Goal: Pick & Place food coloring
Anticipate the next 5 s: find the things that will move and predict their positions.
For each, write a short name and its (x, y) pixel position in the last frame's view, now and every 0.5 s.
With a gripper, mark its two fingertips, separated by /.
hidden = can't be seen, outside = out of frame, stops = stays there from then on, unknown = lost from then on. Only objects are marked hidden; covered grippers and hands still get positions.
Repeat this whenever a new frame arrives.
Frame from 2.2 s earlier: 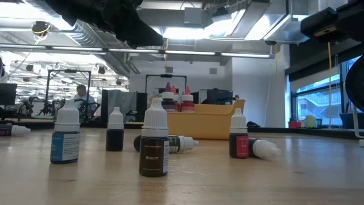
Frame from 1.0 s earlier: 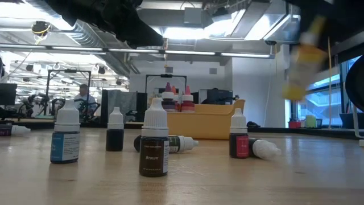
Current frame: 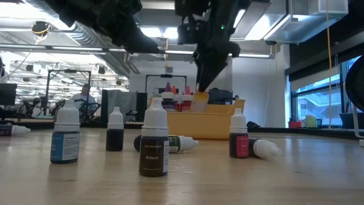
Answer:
large yellow food coloring bottle: (200, 101) (191, 104) (188, 104) stops
robot's left gripper: (159, 51)/(157, 48) (158, 53)/(156, 50) (158, 53)/(156, 50) (158, 52)/(157, 49) (142, 46)/(137, 41) (78, 67)/(78, 63) (42, 98)/(44, 99) (26, 110)/(28, 111) (32, 111)/(32, 111) (17, 124)/(17, 128) (14, 132)/(13, 137)
robot's right gripper: (201, 92)/(199, 91) (193, 95)/(190, 94) (187, 90)/(184, 88) (209, 62)/(204, 64) (223, 43)/(222, 45) (225, 62)/(224, 61) (224, 61)/(223, 61) (224, 60)/(221, 58) (225, 61)/(224, 61) (224, 60)/(223, 61) (228, 56)/(225, 60)

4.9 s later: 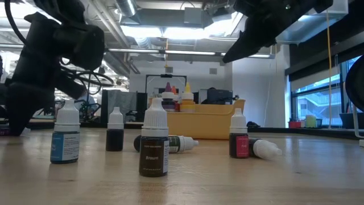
small olive-label bottle: (261, 149) (261, 149) (261, 149) (261, 149) (261, 149) (261, 149) (261, 149) (261, 149) (272, 147) (265, 146) (270, 147)
robot's left gripper: (15, 131)/(14, 136) (14, 134)/(14, 136) (75, 108)/(74, 109) (201, 30)/(202, 28) (226, 79)/(229, 79) (223, 91)/(226, 91) stops
robot's right gripper: (227, 57)/(224, 61) (240, 55)/(231, 59) (259, 49)/(246, 53) (272, 53)/(259, 60) (290, 64)/(273, 70) (293, 100)/(272, 101) (275, 120)/(251, 117) (267, 134)/(243, 129) (266, 142)/(244, 135) (279, 116)/(252, 110) (289, 125)/(256, 116)

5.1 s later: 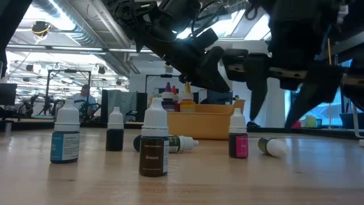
large yellow food coloring bottle: (188, 104) (188, 104) (188, 104) (188, 104) (188, 104) (198, 104) stops
small olive-label bottle: (272, 147) (272, 147) (271, 147) hidden (223, 96) (225, 114) hidden hidden hidden hidden hidden
yellow plastic basket: (197, 120) (197, 120) (197, 120) (197, 120) (197, 120) (208, 120) stops
robot's left gripper: (224, 91)/(228, 90) (223, 92)/(227, 92) (223, 87)/(226, 87) (199, 47)/(200, 46) (173, 35)/(173, 31) (162, 38)/(161, 34) (138, 53)/(138, 49) (89, 76)/(91, 73) outside outside outside
robot's right gripper: (289, 128)/(256, 119) (288, 152)/(253, 142) (276, 153)/(265, 150) (244, 82)/(239, 82) (225, 101)/(224, 101) (227, 116)/(225, 116) stops

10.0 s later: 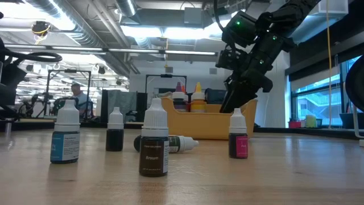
small red-label bottle: hidden hidden (86, 60) (166, 22) (185, 11) (189, 7) (193, 3) (193, 2) (192, 3) (192, 3) hidden
robot's left gripper: outside outside (90, 65)/(90, 64) (176, 26)/(177, 24) (194, 14)/(194, 11) (195, 6)/(195, 3) outside outside (196, 4)/(196, 1) (196, 5)/(196, 2) (193, 17)/(194, 12)
robot's right gripper: (224, 114)/(221, 113) (217, 83)/(214, 83) (197, 23)/(193, 28) outside outside outside outside outside outside outside outside

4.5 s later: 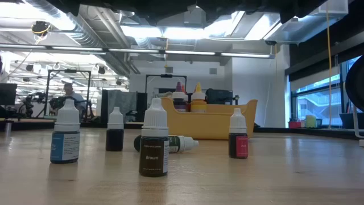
small pink-label bottle: (238, 135) (238, 135) (238, 135) (238, 135) (238, 135) (238, 135) (238, 135) (238, 135) (239, 132) (240, 110) (225, 68)
robot's left gripper: (196, 5)/(196, 2) (193, 17)/(194, 12) (183, 43)/(186, 43) stops
robot's right gripper: outside outside (211, 77)/(210, 77) (221, 110)/(219, 108) (224, 117)/(221, 115) (213, 72)/(210, 72) (238, 27)/(222, 35) (256, 122)/(219, 124) (250, 130)/(224, 130) (243, 92)/(236, 93) (222, 78)/(221, 78)

